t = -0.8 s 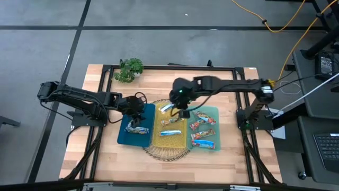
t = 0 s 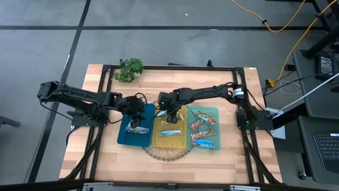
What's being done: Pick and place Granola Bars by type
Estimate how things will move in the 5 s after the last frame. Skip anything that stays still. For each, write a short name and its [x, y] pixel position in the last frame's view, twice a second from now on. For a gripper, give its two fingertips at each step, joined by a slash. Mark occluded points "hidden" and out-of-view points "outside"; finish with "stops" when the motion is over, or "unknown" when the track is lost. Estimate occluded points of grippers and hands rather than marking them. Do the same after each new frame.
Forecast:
robot's right gripper: [168, 114]/[169, 111] [171, 114]/[171, 111] [170, 115]/[170, 112] [170, 116]/[171, 110] [176, 114]/[177, 107] [189, 95]/[191, 87] [240, 72]/[244, 64] [258, 83]/[260, 77] [222, 97]/[222, 90] [213, 112]/[212, 106] [213, 115]/[211, 108]

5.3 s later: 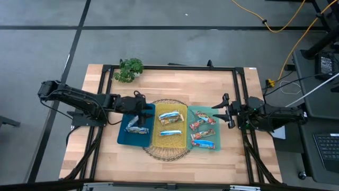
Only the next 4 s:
robot's left gripper: [153, 108]/[155, 115] [143, 89]/[142, 96] [105, 79]/[105, 86] [130, 96]/[130, 103] [135, 100]/[135, 107] stops

